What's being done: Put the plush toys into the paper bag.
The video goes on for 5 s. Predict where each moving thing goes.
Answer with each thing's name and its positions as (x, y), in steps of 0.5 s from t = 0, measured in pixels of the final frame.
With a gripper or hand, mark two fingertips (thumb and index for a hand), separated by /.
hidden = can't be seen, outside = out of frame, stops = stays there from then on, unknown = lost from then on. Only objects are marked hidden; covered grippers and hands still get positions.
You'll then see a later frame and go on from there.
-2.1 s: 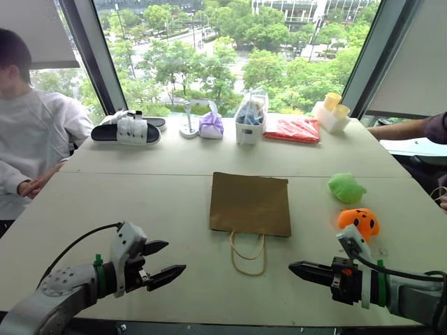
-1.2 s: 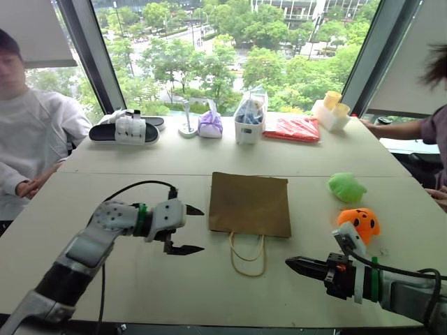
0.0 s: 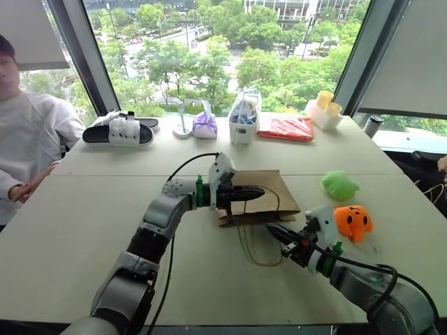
orange plush toy: (353, 222) (349, 220) (345, 218) (344, 218) (344, 218) (344, 218) (345, 218) (349, 216) (306, 209) (279, 206) (262, 205)
green plush toy: (340, 186) (337, 184) stops
left gripper: (265, 191)/(265, 193) (273, 183)/(273, 186) (280, 171)/(280, 173) (295, 165)/(295, 167) (290, 169)/(290, 171) (285, 172)/(285, 174) (283, 175)/(283, 177) (281, 175)/(281, 177) (280, 160)/(280, 162) (285, 160)/(285, 162) (283, 157)/(283, 158)
right gripper: (267, 223)/(266, 225) (258, 211)/(256, 213) (252, 207)/(250, 209) (248, 207)/(246, 209) (278, 206)/(276, 208) (309, 204)/(307, 207) (333, 206)/(325, 208) (348, 207)/(339, 211) (298, 209)/(295, 211) (269, 204)/(266, 208) (256, 200)/(253, 212)
hand on the left: (27, 185)/(23, 200) (23, 187)/(19, 202) stops
hand on the right: (439, 164)/(440, 171) (435, 161)/(437, 168) (432, 158)/(432, 164) (438, 147)/(429, 156) (416, 145)/(408, 151) (394, 142)/(388, 147) (385, 140)/(381, 144) (398, 134)/(398, 141) (413, 170)/(401, 172) (413, 176)/(400, 173) (415, 178)/(401, 173)

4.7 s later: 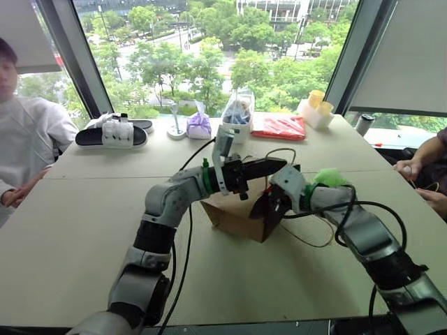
orange plush toy: (265, 206) (260, 204) (258, 205) (256, 206) (256, 205) (256, 202) (256, 202) (253, 204) hidden hidden hidden
green plush toy: (332, 182) (335, 184) (333, 183) (331, 182) hidden (323, 186) (295, 191) (274, 198) (270, 204) stops
left gripper: (287, 161)/(287, 163) (281, 154)/(281, 156) (279, 153)/(279, 155) (278, 152)/(278, 154) (276, 152)/(276, 154) (274, 147)/(274, 149) (278, 144)/(278, 146) (277, 142)/(277, 144) (273, 139)/(273, 141) (270, 136)/(270, 138) (269, 136)/(269, 138)
right gripper: (256, 204)/(254, 209) (257, 197)/(253, 214) (299, 183)/(286, 193) (335, 173)/(309, 179) (336, 178)/(326, 182) (328, 183)/(324, 187) (294, 190)/(292, 194) (266, 195)/(263, 199) (289, 177)/(274, 192) (316, 195)/(306, 204) (322, 217)/(320, 218)
hand on the right: (411, 177)/(398, 172) (418, 179)/(404, 174) (425, 174)/(413, 175) (429, 171)/(416, 178) (432, 174)/(419, 177) (431, 174)/(418, 178) (431, 175)/(419, 178) (433, 175)/(421, 179) stops

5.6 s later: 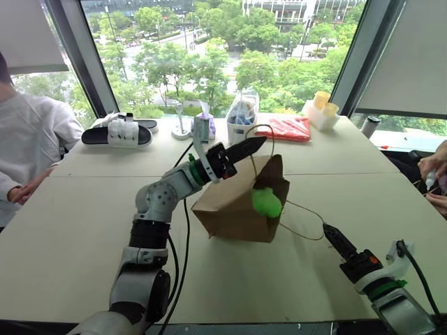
brown paper bag: (242, 200) (243, 200) (243, 200) (243, 200) (242, 200) (268, 193) (281, 208) (279, 209) (279, 210) (286, 211) (292, 211)
green plush toy: (266, 202) (267, 203) (267, 203) (267, 203) (266, 204) (284, 191) (275, 201) (272, 202) (273, 203) (278, 204) (280, 205)
left gripper: (267, 137)/(267, 139) (267, 135)/(267, 137) (267, 133)/(267, 136) (266, 134)/(266, 136) (265, 134)/(265, 136) (257, 124)/(257, 126) (247, 148)/(247, 150) (249, 137)/(249, 140) (238, 158)/(242, 163) (233, 200)/(245, 218) (255, 210)/(269, 239)
right gripper: (324, 223)/(323, 224) (309, 223)/(307, 225) (329, 223)/(327, 225) (325, 222)/(323, 223) (315, 219)/(313, 221) (348, 170)/(345, 172) (342, 142)/(339, 144) (334, 152)/(327, 167) (322, 196)/(320, 198) (298, 228)/(297, 230) (285, 228)/(284, 230)
hand on the left: (26, 186)/(22, 200) (27, 185)/(23, 200) (28, 185)/(24, 200) (27, 185)/(23, 200) (26, 186)/(22, 200) (26, 186)/(22, 200) (28, 185)/(24, 200) (28, 185)/(24, 200) (27, 186)/(22, 200) (34, 183)/(30, 197) (34, 183)/(30, 197)
hand on the right: (437, 175)/(423, 179) (437, 177)/(425, 180) (438, 177)/(425, 181) (421, 163)/(411, 167) (400, 144)/(394, 149) (383, 140)/(377, 144) (408, 140)/(404, 147) (420, 168)/(409, 176) (418, 181)/(407, 178) (433, 187)/(419, 184) (435, 189)/(421, 185)

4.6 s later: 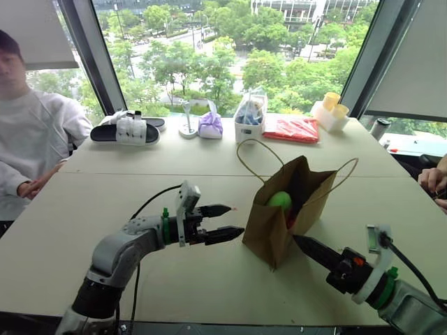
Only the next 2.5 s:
brown paper bag: (287, 211) (293, 211) (295, 211) (302, 211) (316, 223) (299, 211)
left gripper: (232, 208)/(245, 230) (261, 210)/(275, 241) (272, 215)/(280, 234) (281, 220)/(281, 223) (277, 207)/(277, 209) (253, 188)/(257, 211)
right gripper: (293, 234)/(293, 237) (283, 227)/(282, 229) (278, 224)/(277, 226) (288, 223)/(287, 225) (307, 260)/(305, 261) (307, 256)/(307, 258)

